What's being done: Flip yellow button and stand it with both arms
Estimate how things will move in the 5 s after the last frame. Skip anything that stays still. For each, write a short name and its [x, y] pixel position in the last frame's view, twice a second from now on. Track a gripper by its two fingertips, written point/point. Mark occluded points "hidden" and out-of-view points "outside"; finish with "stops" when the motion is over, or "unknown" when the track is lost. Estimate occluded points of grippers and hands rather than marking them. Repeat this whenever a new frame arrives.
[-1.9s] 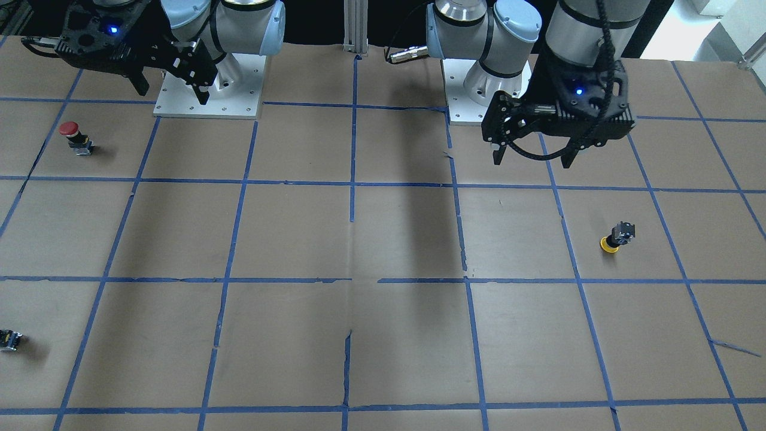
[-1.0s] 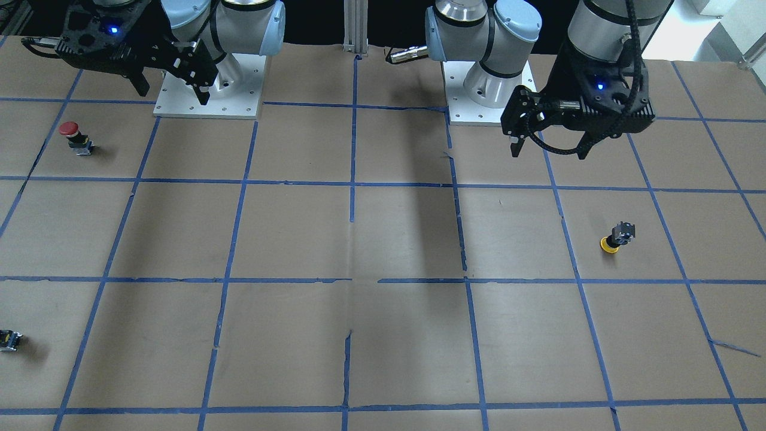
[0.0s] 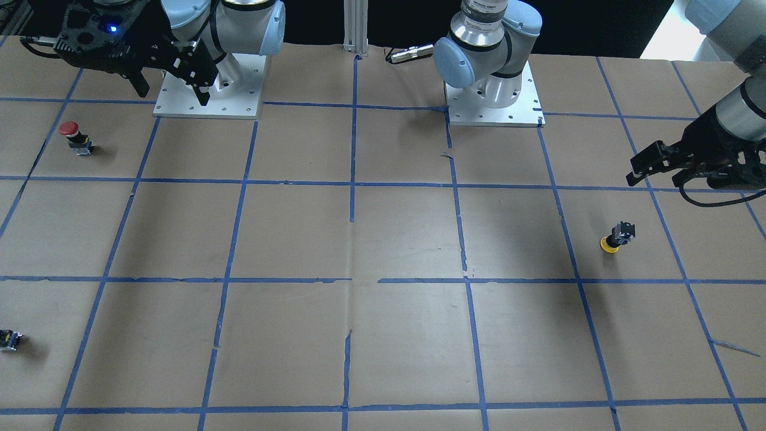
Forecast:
yellow push button: [618, 237] [618, 237] [618, 237] [618, 237] [618, 237] [611, 238] [602, 239] [585, 234] [489, 175] [393, 115] [350, 77]
robot's left gripper: [671, 183]/[628, 182] [665, 206]/[624, 197] [650, 225]/[611, 213] [639, 233]/[602, 221] [637, 236]/[603, 225] [630, 236]/[615, 231] [640, 235]/[626, 230] [602, 236]/[586, 228] [450, 185]/[436, 171] [390, 120]/[381, 99] [366, 79]/[365, 55]
robot's right gripper: [204, 102]/[149, 95] [204, 103]/[148, 96] [203, 103]/[148, 96] [204, 103]/[149, 96] [204, 103]/[149, 96] [204, 103]/[149, 96] [204, 104]/[149, 97] [206, 108]/[152, 100] [237, 123]/[196, 112] [228, 115]/[214, 95] [230, 104]/[243, 69]

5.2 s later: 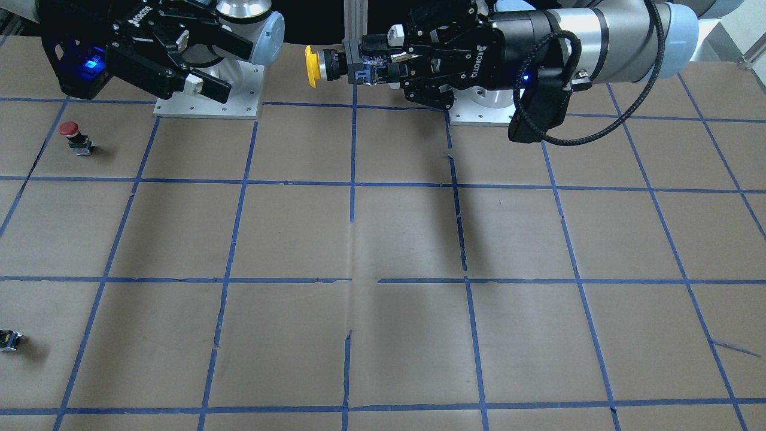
yellow push button: [345, 65] [322, 42] [317, 37] [313, 34] [309, 31] [303, 28] [300, 30] [277, 48] [223, 92] [186, 113] [150, 135]
robot's left gripper: [360, 73]/[360, 49] [337, 53]/[335, 27] [333, 48]/[331, 22] [330, 49]/[328, 22] [327, 48]/[324, 21] [320, 47]/[317, 20] [325, 59]/[319, 11] [333, 64]/outside [351, 82]/[337, 20] [412, 151]/[377, 120] [504, 166]/[450, 164]
robot's right gripper: [230, 91]/[250, 51] [240, 68]/[265, 24] [270, 52]/[288, 7] [284, 49]/[299, 5] [294, 48]/[305, 14] [300, 42]/[306, 24] [298, 45]/[303, 27] [276, 61]/[283, 43] [215, 107]/[225, 91] [199, 130]/[199, 120] [170, 140]/[159, 136]

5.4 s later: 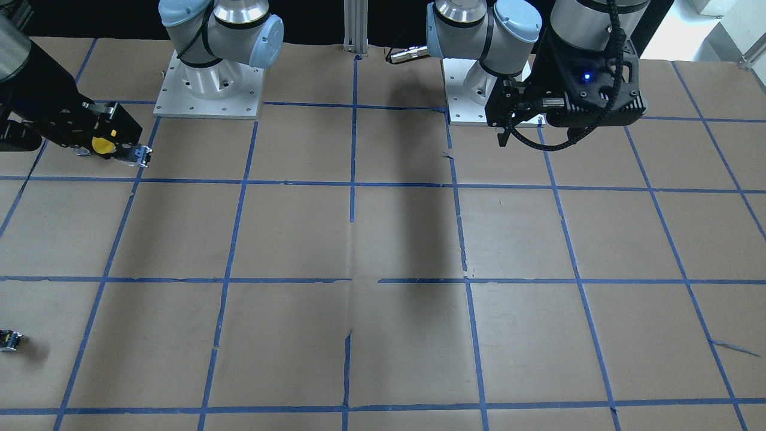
yellow push button: [122, 151] [81, 172] [40, 192] [22, 210] [26, 226] [32, 232] stops
robot's left gripper: [566, 141]/[503, 143] [563, 144]/[501, 137] [552, 157]/[493, 149] [550, 161]/[493, 152] stops
robot's right gripper: [134, 155]/[115, 156] [90, 185]/[68, 191] [44, 195]/[23, 200] [16, 223]/outside [32, 236]/[13, 237] [46, 236]/[27, 237] [49, 236]/[31, 237] [53, 238]/[35, 239] [51, 236]/[32, 237] [55, 235]/[27, 236] [55, 232]/[16, 233]

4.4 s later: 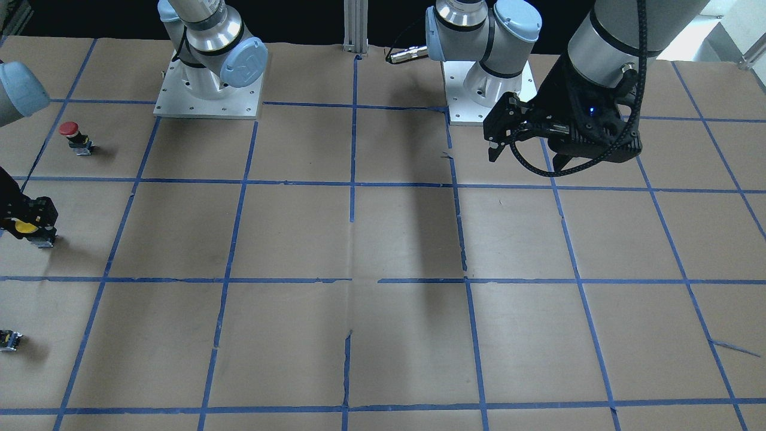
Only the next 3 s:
robot's right gripper: [55, 235]/[27, 236] [56, 233]/[21, 234] [45, 216]/outside [59, 173]/[10, 167] [123, 131]/[72, 122] [185, 104]/[130, 94] [215, 110]/[159, 101]

